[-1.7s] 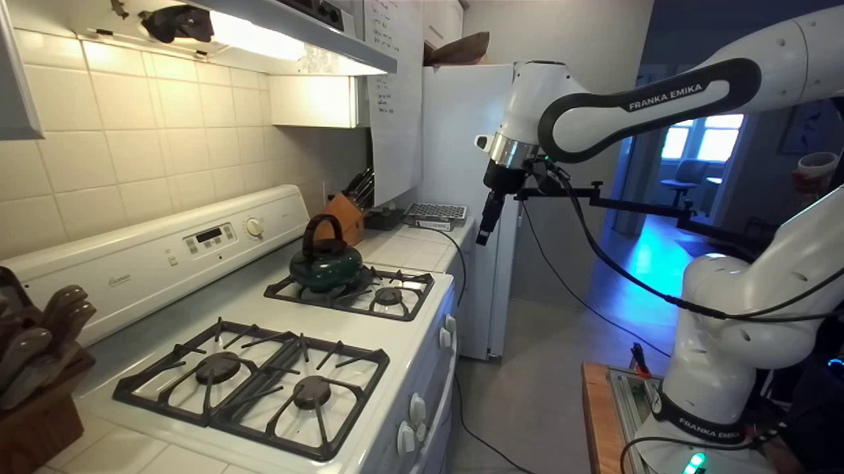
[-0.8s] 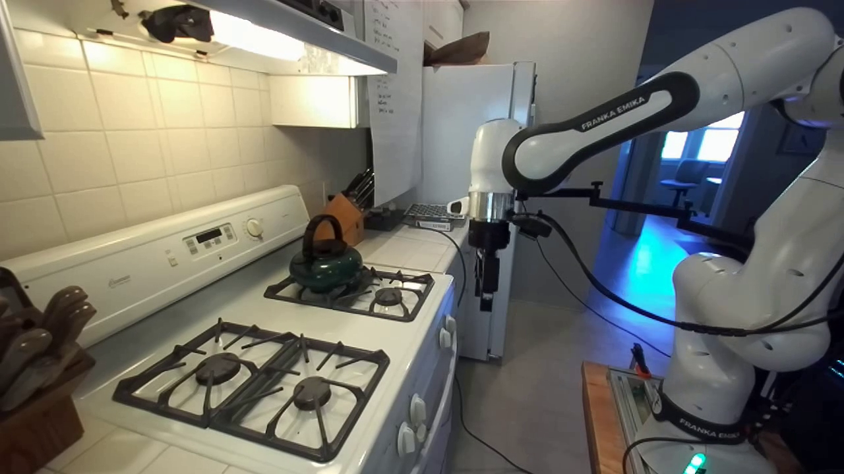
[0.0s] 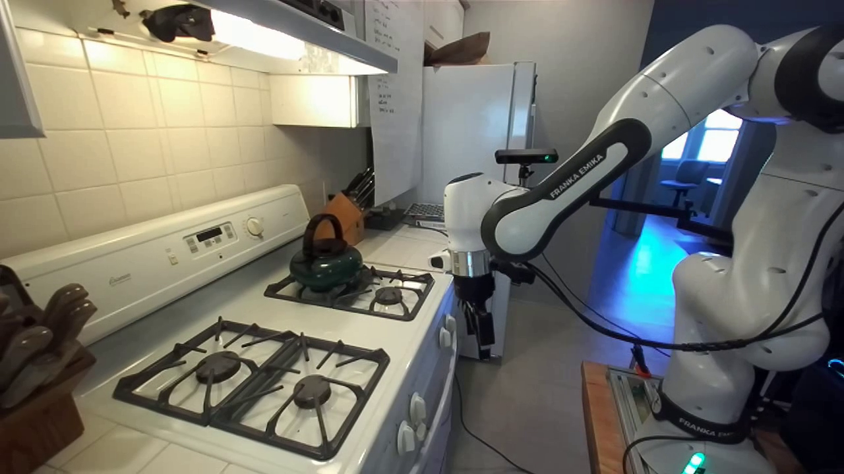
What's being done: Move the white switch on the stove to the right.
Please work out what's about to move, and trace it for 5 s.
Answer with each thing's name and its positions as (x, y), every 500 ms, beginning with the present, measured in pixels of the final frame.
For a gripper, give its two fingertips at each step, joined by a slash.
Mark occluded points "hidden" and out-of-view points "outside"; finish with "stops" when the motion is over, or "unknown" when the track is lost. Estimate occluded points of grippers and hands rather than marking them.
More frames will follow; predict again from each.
gripper: (472, 333)/(483, 355) (472, 332)/(483, 354) (466, 343)/(473, 368) (462, 365)/(467, 394) (457, 377)/(462, 409) (451, 386)/(454, 418) (450, 386)/(453, 418) (446, 393)/(447, 425) (439, 398)/(437, 431) (423, 399)/(417, 432) (424, 404)/(417, 438)

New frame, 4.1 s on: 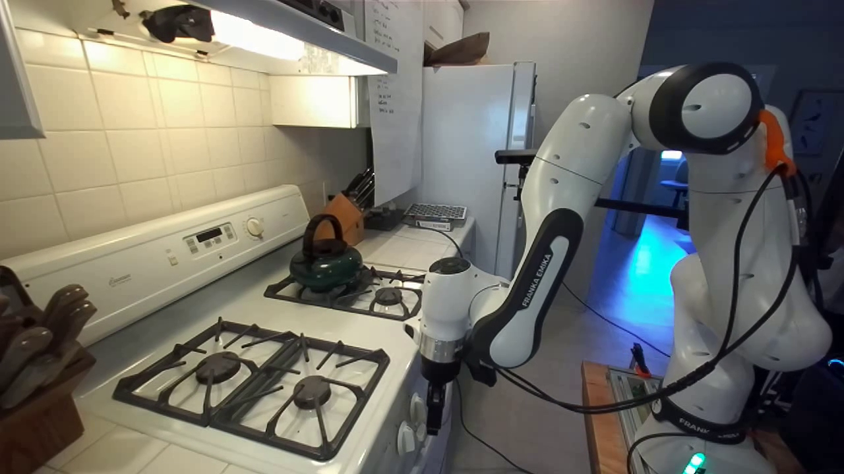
gripper: (435, 397)/(432, 431) (422, 401)/(416, 435) (424, 404)/(417, 438) (431, 408)/(422, 443) (435, 405)/(425, 441) (435, 405)/(425, 441) (435, 408)/(425, 442) (432, 415)/(424, 442) (435, 405)/(423, 442) stops

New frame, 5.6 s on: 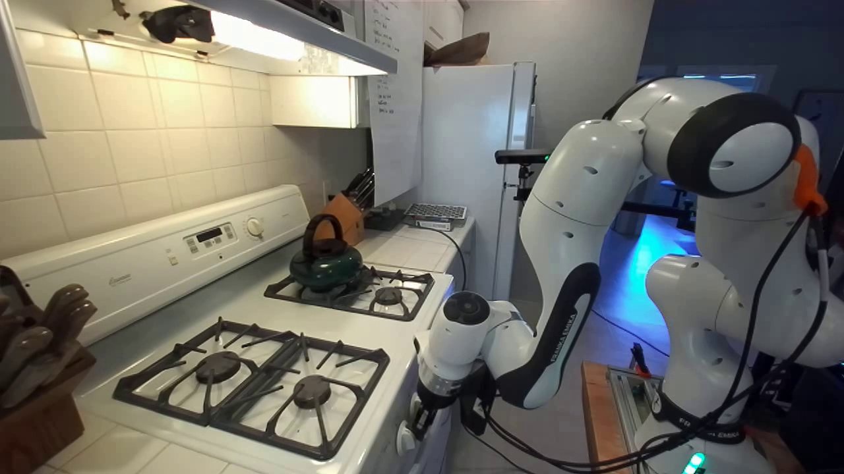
white lever switch: (422, 429) (425, 428) (429, 424) (437, 413) (445, 402) (449, 391) (452, 381) stops
gripper: (427, 414)/(417, 435) (425, 418)/(417, 434) (430, 415)/(422, 430) (448, 405)/(439, 419) (458, 395)/(449, 408) (469, 379)/(459, 390) (479, 359)/(469, 368) (482, 351)/(472, 359) (472, 353)/(456, 368) (470, 365)/(459, 379) (480, 362)/(465, 379)

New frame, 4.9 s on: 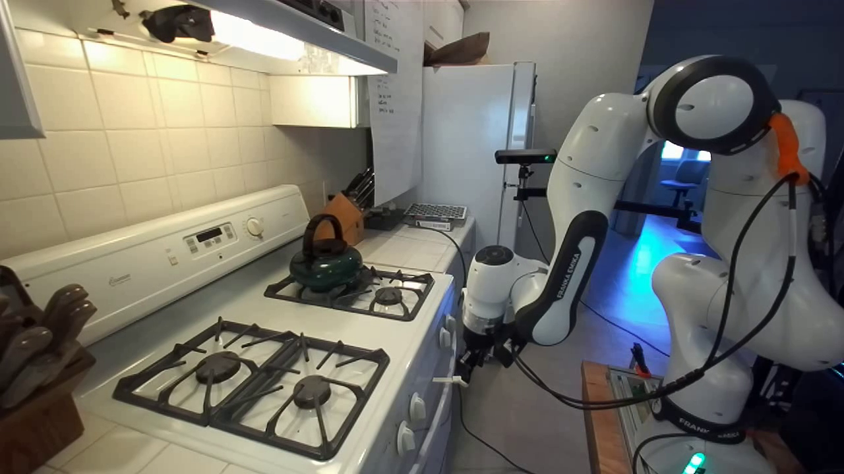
gripper: (477, 365)/(465, 379) (481, 359)/(464, 380) (477, 363)/(461, 384) (471, 362)/(454, 385) (468, 368)/(454, 388) (469, 368)/(455, 387) (462, 368)/(454, 377) stops

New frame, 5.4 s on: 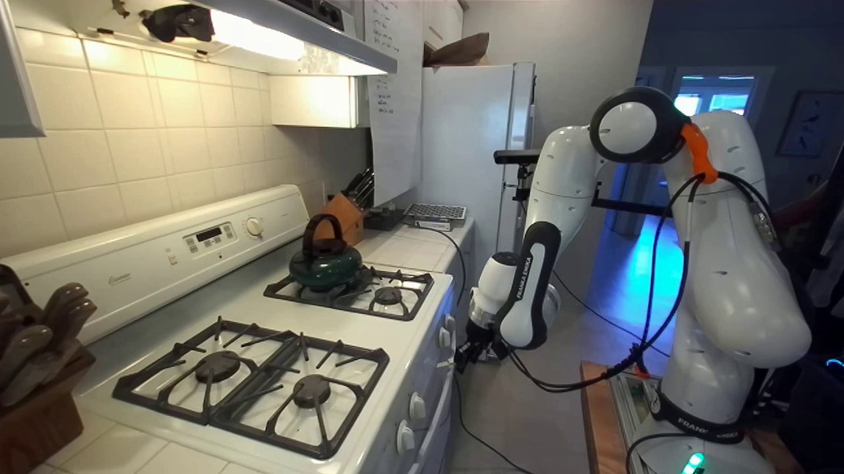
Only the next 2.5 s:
gripper: (473, 362)/(462, 370) (497, 354)/(476, 366) (519, 338)/(497, 348) (495, 342)/(480, 357) (485, 353)/(474, 371) (485, 352)/(475, 372)

